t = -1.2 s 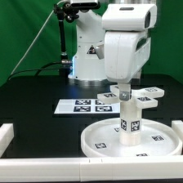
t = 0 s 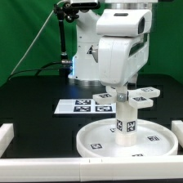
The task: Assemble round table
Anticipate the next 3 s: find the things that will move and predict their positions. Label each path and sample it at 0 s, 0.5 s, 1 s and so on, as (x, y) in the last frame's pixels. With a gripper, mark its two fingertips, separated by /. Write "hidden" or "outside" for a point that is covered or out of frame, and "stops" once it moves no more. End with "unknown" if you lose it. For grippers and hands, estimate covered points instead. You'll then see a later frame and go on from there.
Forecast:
white cross-shaped table base: (126, 97) (127, 97) (129, 97) (130, 97) stops
white cylindrical table leg: (126, 123) (126, 123) (127, 123) (128, 123) (130, 122) stops
white round tabletop: (127, 141) (127, 141) (128, 141) (129, 140) (131, 140) stops
gripper: (124, 100)/(130, 93) (119, 100)/(132, 94) (118, 98)/(138, 95) (118, 97)/(141, 96) (120, 96)/(142, 97) (123, 95)/(140, 98) (127, 94)/(136, 99)

